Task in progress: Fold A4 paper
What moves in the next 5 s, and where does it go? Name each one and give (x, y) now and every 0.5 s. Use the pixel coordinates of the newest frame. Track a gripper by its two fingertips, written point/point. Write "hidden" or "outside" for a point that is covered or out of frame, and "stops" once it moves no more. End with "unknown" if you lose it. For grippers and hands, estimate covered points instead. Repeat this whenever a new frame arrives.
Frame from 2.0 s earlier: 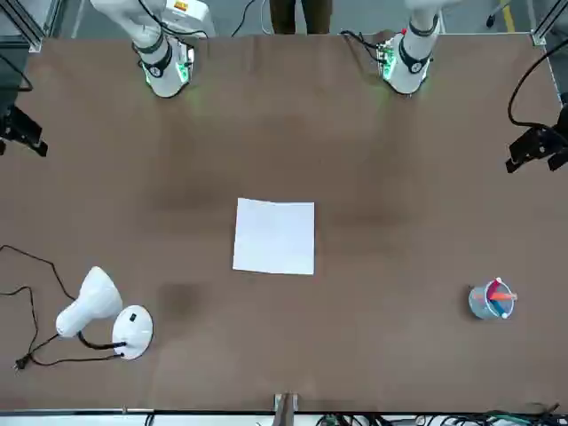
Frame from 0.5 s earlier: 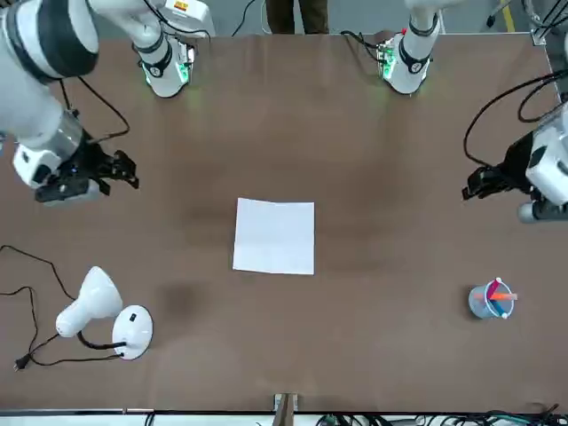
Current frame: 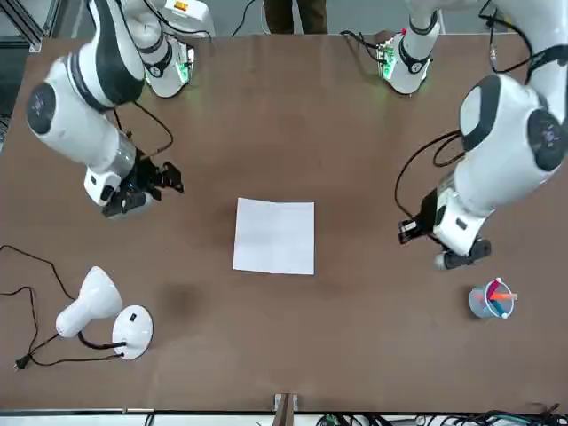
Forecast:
white A4 paper sheet: (274, 237) (274, 237) (274, 237) (274, 237) (274, 237) (274, 237) (274, 237) (275, 236) (278, 235) (281, 234) (286, 234)
left gripper: (181, 193)/(183, 186) (195, 204)/(196, 198) (208, 210)/(209, 204) (222, 216)/(223, 210) (228, 219)/(229, 213) (229, 220)/(230, 214) (237, 221)/(238, 214) (240, 221)/(240, 216) (248, 215)/(248, 210) (253, 210)/(254, 205) (264, 207)/(265, 203)
right gripper: (402, 243)/(399, 236) (372, 256)/(369, 249) (345, 264)/(341, 258) (319, 273)/(314, 267) (305, 269)/(302, 263) (301, 265)/(297, 260) stops

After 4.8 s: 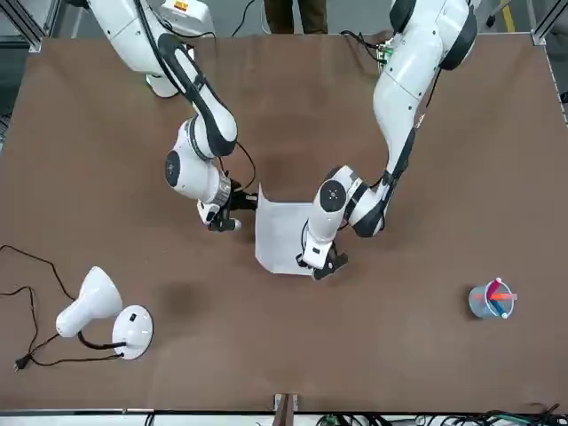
left gripper: (257, 208)/(258, 203) (274, 206)/(275, 201) (279, 209)/(280, 204) (280, 210)/(281, 206) (282, 209)/(283, 204) (283, 212)/(285, 208) (283, 224)/(284, 219) (282, 235)/(284, 231) (281, 250)/(283, 246) (280, 263)/(282, 258) (278, 272)/(280, 267)
right gripper: (301, 265)/(297, 260) (301, 265)/(297, 260) (301, 265)/(297, 260) (304, 266)/(300, 261) (323, 274)/(319, 269) (328, 280)/(324, 273) (338, 293)/(334, 286) (349, 306)/(345, 299) (378, 321)/(374, 313) (418, 318)/(414, 310) (466, 290)/(463, 282)

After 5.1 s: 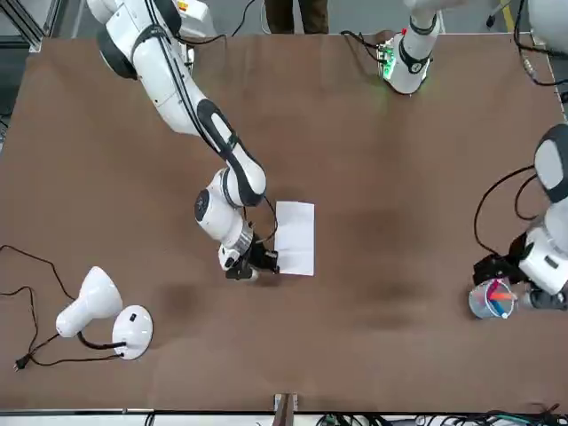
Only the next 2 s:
left gripper: (278, 273)/(280, 269) (278, 260)/(280, 255) (264, 243)/(266, 237) (181, 207)/(182, 201) (100, 172)/(102, 165)
right gripper: (476, 284)/(473, 276) (492, 238)/(490, 229) (503, 199)/(501, 191) stops

